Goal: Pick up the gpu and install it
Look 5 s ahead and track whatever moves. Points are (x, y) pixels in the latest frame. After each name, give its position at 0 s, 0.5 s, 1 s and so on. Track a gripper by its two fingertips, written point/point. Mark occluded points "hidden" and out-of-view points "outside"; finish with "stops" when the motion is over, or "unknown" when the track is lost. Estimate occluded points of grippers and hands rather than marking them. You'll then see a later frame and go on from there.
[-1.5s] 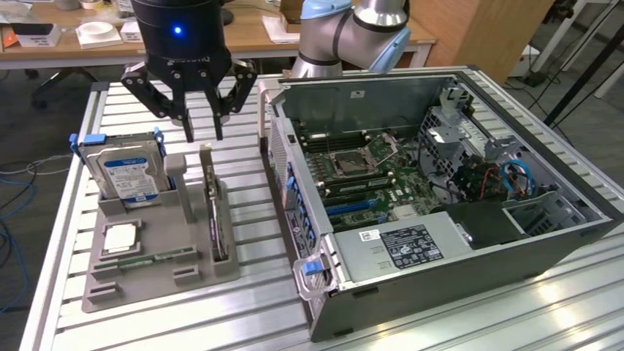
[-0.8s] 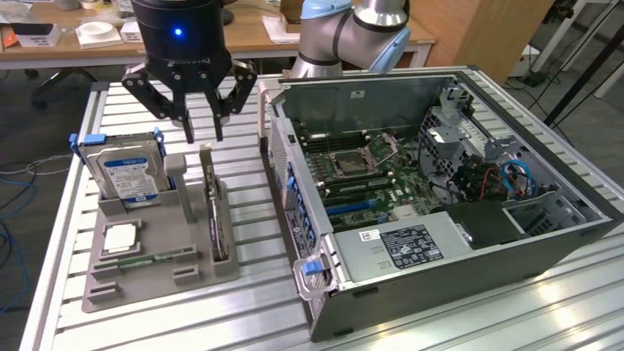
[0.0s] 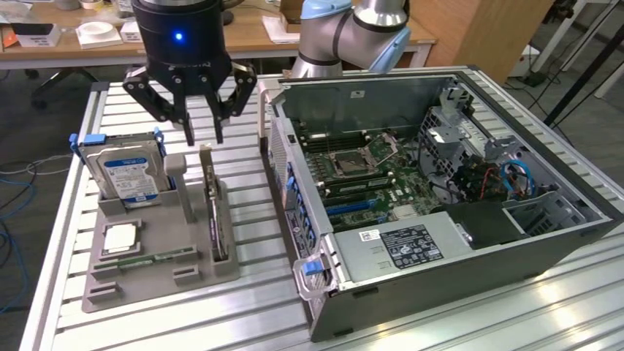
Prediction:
gripper: (219, 140)/(193, 142) (220, 142)/(194, 144) (220, 145)/(194, 147) (220, 147)/(195, 149) (220, 148)/(195, 150) (221, 150)/(195, 152) (221, 151)/(196, 153) (221, 153)/(196, 155) (221, 154)/(196, 157) stops

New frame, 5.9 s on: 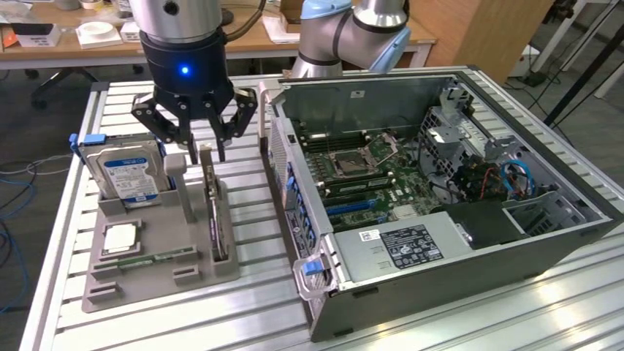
gripper: (222, 159)/(197, 161) (222, 161)/(197, 163) (223, 164)/(198, 166) (223, 166)/(199, 169) (223, 169)/(199, 171) (224, 171)/(199, 173) (224, 174)/(200, 176) (224, 177)/(200, 180) (224, 181)/(201, 183) (224, 184)/(201, 186) (224, 186)/(201, 189)

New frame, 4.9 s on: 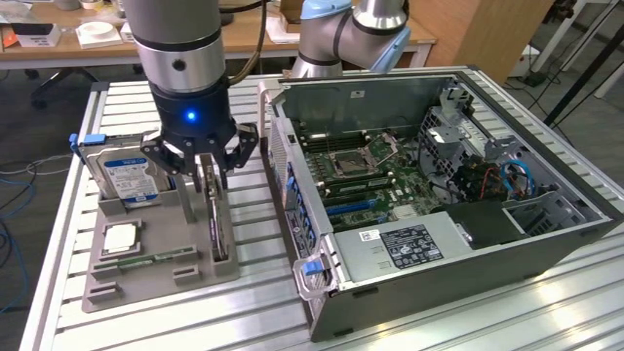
gripper: (224, 186)/(201, 188) (225, 188)/(201, 191) (225, 191)/(201, 193) (224, 193)/(201, 196) (224, 196)/(201, 198) (223, 198)/(200, 201) (223, 200)/(201, 203) (223, 202)/(201, 205) stops

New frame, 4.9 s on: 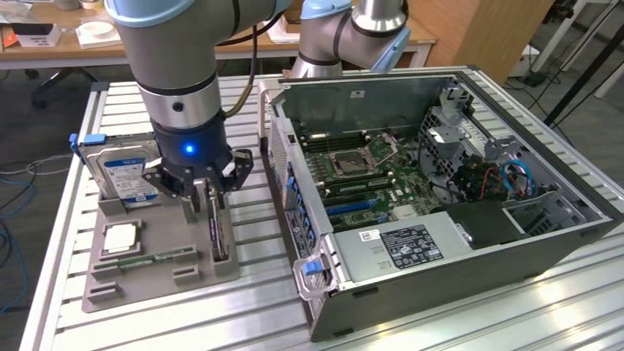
gripper: (222, 206)/(199, 208) (222, 206)/(199, 209) (220, 209)/(198, 211) (221, 211)/(199, 214) (222, 213)/(200, 215) (223, 214)/(201, 217) (224, 216)/(202, 218) (224, 217)/(203, 219) (224, 217)/(203, 220) (224, 217)/(203, 220) (219, 218)/(208, 220)

